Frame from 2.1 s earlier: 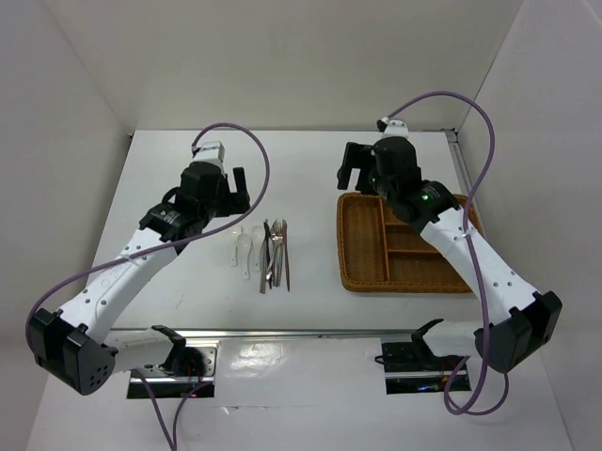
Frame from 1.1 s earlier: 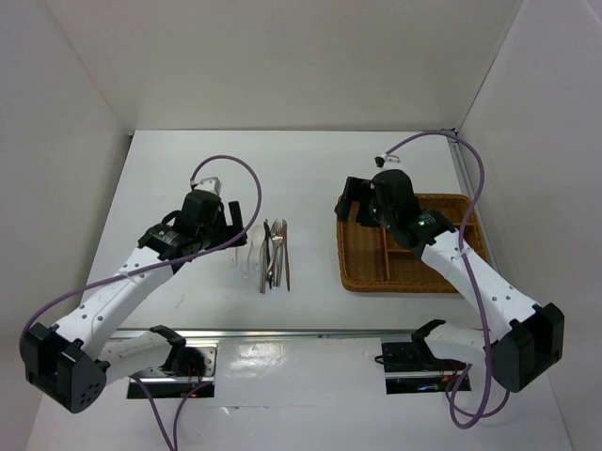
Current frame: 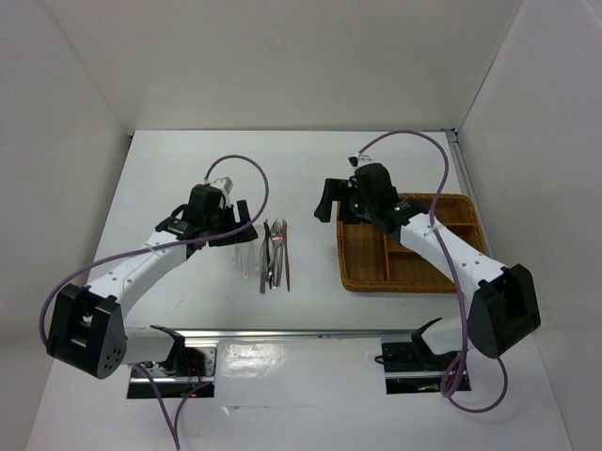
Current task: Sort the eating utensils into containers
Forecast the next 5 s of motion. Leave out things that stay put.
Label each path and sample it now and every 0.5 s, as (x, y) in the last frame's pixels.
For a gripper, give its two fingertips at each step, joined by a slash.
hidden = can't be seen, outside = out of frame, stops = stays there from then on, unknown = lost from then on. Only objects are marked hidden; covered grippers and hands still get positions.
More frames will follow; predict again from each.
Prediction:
silver fork: (274, 249) (274, 249) (274, 249) (274, 249) (274, 249) (271, 243) (265, 222) (274, 207) (282, 209) (309, 210) (382, 198)
small silver fork: (273, 252) (273, 252) (273, 252) (273, 252) (273, 252) (271, 249) (268, 238) stops
robot's left gripper: (233, 238)/(256, 235) (259, 233)/(276, 231) (267, 228)/(279, 226) (264, 233)/(275, 232) (269, 233)/(273, 232) (270, 231)/(270, 231) (270, 203)/(270, 203) (271, 193)/(271, 193) (281, 191)/(281, 191) (280, 195)/(288, 192) (251, 197)/(270, 190)
robot's right gripper: (316, 213)/(344, 214) (317, 209)/(345, 211) (319, 202)/(348, 205) (319, 202)/(349, 205) (321, 201)/(351, 204) (321, 201)/(350, 204) (303, 207)/(329, 206) (287, 216)/(310, 211) (278, 220)/(294, 214) (287, 217)/(287, 217) (359, 190)/(360, 191)

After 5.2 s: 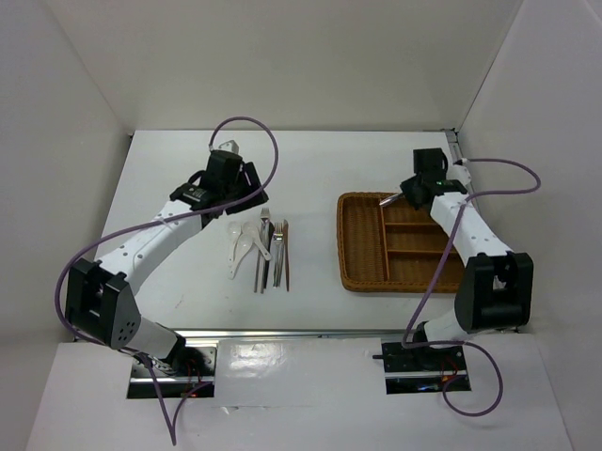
silver fork: (412, 193) (414, 202) (415, 214) (416, 219) stops
silver fork: (277, 252) (277, 252) (277, 252) (277, 252) (277, 252) (277, 252) (285, 248) (298, 221) (311, 224) (336, 213) (410, 196)
robot's left gripper: (247, 203)/(267, 196) (247, 207)/(266, 200) (249, 211)/(268, 205) (262, 216)/(278, 214) (268, 224)/(281, 223) (274, 228)/(282, 227) (283, 225)/(283, 225) (289, 199)/(290, 199) (305, 197)/(305, 197) (301, 197)/(311, 197) (278, 199)/(294, 198)
robot's right gripper: (406, 192)/(407, 193) (413, 201)/(414, 202) (410, 210)/(411, 215) (407, 188)/(418, 206) (404, 181)/(418, 199) (401, 182)/(415, 198) (394, 180)/(409, 195) (322, 206)/(340, 206) (294, 227)/(310, 222) (310, 217)/(311, 217) (409, 192)/(410, 194)

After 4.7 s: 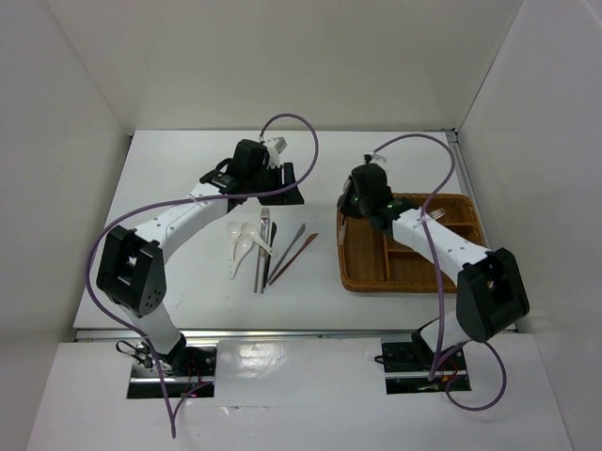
silver fork: (345, 209) (414, 201) (418, 211) (416, 216) stops
small silver fork: (265, 236) (265, 236) (265, 236) (265, 236) (265, 236) (265, 236) (265, 236) (267, 234) (272, 228) (296, 216) (312, 216)
robot's left gripper: (287, 201)/(303, 200) (274, 198)/(291, 197) (273, 200)/(289, 198) (273, 201)/(289, 199) (271, 209)/(286, 208) (265, 220)/(279, 219) (257, 219)/(270, 217) (264, 216)/(270, 215) (267, 213)/(274, 212) (286, 186)/(287, 186) (289, 196)/(298, 195)
robot's right gripper: (340, 204)/(342, 204) (424, 204)/(425, 205) (427, 206)/(428, 209) (423, 194)/(431, 209) (422, 160)/(442, 177) (409, 171)/(428, 186) (407, 172)/(427, 188) (406, 173)/(425, 190) (356, 188)/(375, 196) (299, 206)/(318, 204) (317, 191)/(340, 192)

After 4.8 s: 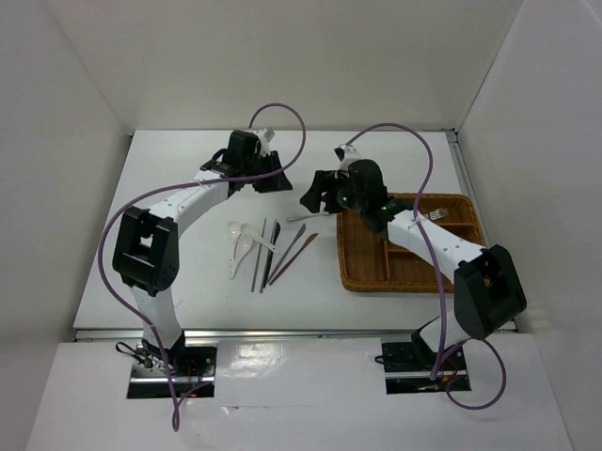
small silver fork: (312, 216) (312, 216) (312, 216) (312, 216) (313, 216) (314, 216) (311, 210) (309, 198) (313, 198) stops
robot's left gripper: (286, 188)/(291, 187) (308, 199)/(317, 200) (321, 211)/(330, 217) (319, 206)/(328, 213) (325, 208)/(333, 216) (326, 208)/(331, 212) (305, 203)/(311, 204) (314, 185)/(320, 185) (318, 179)/(324, 177) stops
robot's right gripper: (301, 200)/(321, 198) (361, 177)/(385, 185) (378, 181)/(404, 193) (379, 182)/(406, 194) (381, 183)/(409, 196) (382, 183)/(410, 196) (372, 188)/(398, 198) (324, 208)/(349, 209) (311, 200)/(335, 200) (301, 197)/(321, 196) (312, 196)/(315, 196)

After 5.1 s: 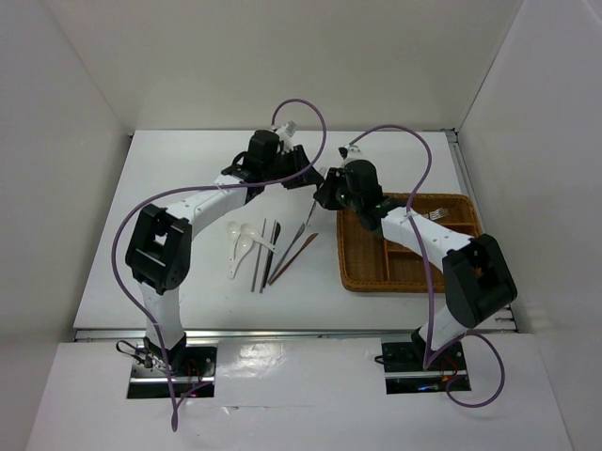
small silver fork: (316, 196) (355, 190) (402, 200) (412, 215) stops
copper knife: (294, 257) (294, 257) (294, 257) (294, 257) (294, 257) (294, 257) (294, 257) (294, 257) (295, 258) (296, 259) (303, 242)
robot's left gripper: (318, 181)/(324, 180) (310, 172)/(326, 167) (272, 171)/(290, 163) (262, 185)/(281, 179) (250, 202)/(270, 199) (255, 246)/(274, 248) (269, 262)/(284, 267) (283, 260)/(295, 266) (287, 263)/(296, 267) (291, 264)/(294, 265) (296, 266)/(298, 266)
robot's right gripper: (314, 195)/(316, 195) (340, 190)/(340, 190) (420, 193)/(420, 193) (418, 209)/(419, 210) (415, 199)/(422, 210) (411, 184)/(422, 196) (407, 194)/(419, 206) (412, 202)/(426, 216) (416, 202)/(432, 218) (419, 202)/(435, 219) (408, 200)/(427, 215)

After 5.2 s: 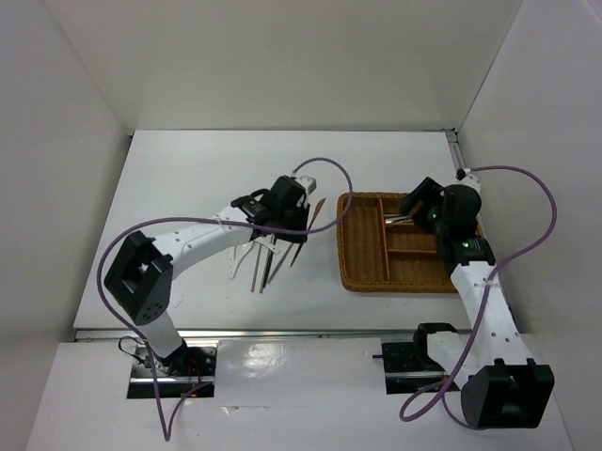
copper knife: (308, 231) (315, 212) (322, 204) (337, 202) (364, 198) hidden (426, 238) stops
robot's left gripper: (303, 239)/(306, 239) (313, 219)/(315, 219) (322, 214)/(324, 213) (327, 213)/(329, 213) (293, 207)/(311, 204) (274, 216)/(293, 213) (269, 221)/(287, 218) (274, 234)/(290, 235) (278, 250)/(291, 253) (278, 259)/(289, 262) (281, 263)/(286, 264)
robot's right gripper: (401, 200)/(422, 213) (353, 219)/(374, 223) (317, 230)/(339, 228) (321, 224)/(326, 224) (379, 219)/(381, 221) (412, 237)/(412, 240) (409, 232)/(412, 245) (408, 199)/(416, 216) (403, 198)/(415, 215) stops

